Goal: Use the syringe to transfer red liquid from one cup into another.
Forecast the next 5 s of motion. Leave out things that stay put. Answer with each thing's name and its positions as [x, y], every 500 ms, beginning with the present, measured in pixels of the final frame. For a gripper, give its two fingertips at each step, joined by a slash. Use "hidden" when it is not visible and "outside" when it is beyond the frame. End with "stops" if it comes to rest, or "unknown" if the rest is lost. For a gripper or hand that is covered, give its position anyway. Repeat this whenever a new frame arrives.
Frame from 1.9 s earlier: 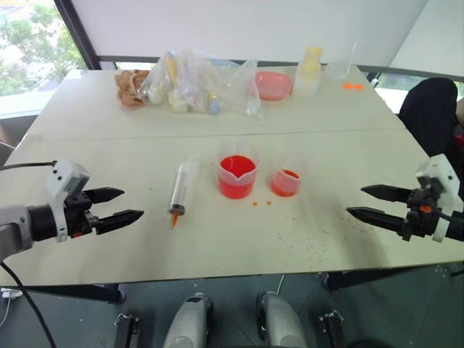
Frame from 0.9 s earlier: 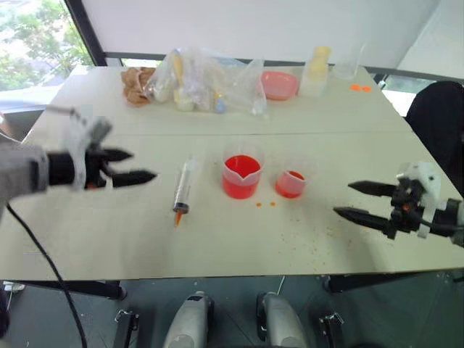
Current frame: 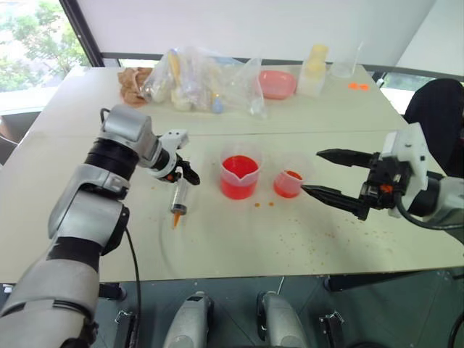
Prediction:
clear syringe with orange tip: [181, 190] [192, 167] [234, 64] [255, 118] [259, 129] [258, 130] [256, 140] [254, 137] [255, 128] [255, 124] [250, 97]
left gripper: [186, 166]/[199, 183] [196, 151]/[207, 160] [231, 49]/[249, 57] [255, 104]/[270, 119] [258, 116]/[273, 133] [256, 117]/[271, 133] [254, 125]/[269, 141] [252, 124]/[267, 139] [252, 121]/[267, 135] [250, 119]/[265, 134] [243, 93]/[262, 106]
right gripper: [316, 153]/[300, 186] [328, 139]/[309, 171] [378, 62]/[344, 94] [334, 47]/[303, 81] [306, 51]/[278, 86] [299, 63]/[276, 95] [279, 84]/[270, 102] [270, 92]/[269, 100] [271, 79]/[270, 88] [296, 57]/[274, 88] [347, 73]/[315, 103]

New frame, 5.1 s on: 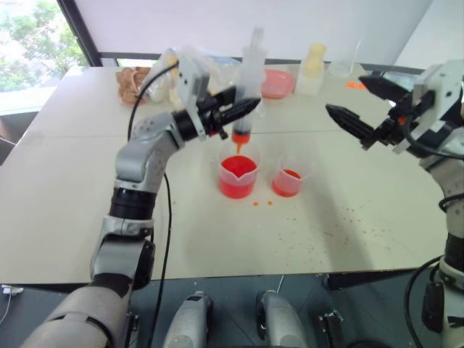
clear syringe with orange tip: [249, 91] [320, 93] [320, 110] [320, 123] [322, 124] [319, 136] [318, 137] [317, 137] [318, 138] [318, 138] [297, 54]
left gripper: [241, 86]/[261, 99] [312, 87]/[334, 102] [313, 105]/[333, 121] [315, 117]/[333, 134] [317, 119]/[334, 136] [315, 126]/[331, 144] [314, 128]/[330, 145] [313, 127]/[329, 144] [315, 125]/[331, 142] [316, 123]/[334, 141] [296, 33]/[314, 40]
right gripper: [358, 78]/[326, 106] [414, 65]/[370, 95] [389, 59]/[351, 95] [378, 63]/[343, 102] [397, 57]/[354, 91] [378, 67]/[340, 103] [351, 82]/[338, 97] [342, 87]/[336, 96] [351, 84]/[337, 101] [360, 81]/[338, 107] [390, 104]/[363, 125]

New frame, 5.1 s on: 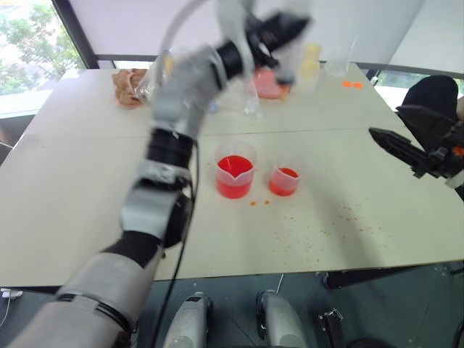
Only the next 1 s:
clear syringe with orange tip: [292, 38] [175, 147] [183, 177]
left gripper: [291, 15]/[310, 20] [174, 130]/[183, 136] [179, 151]/[193, 164]
right gripper: [396, 108]/[368, 129] [259, 152]/[254, 189] [248, 163]/[243, 196]

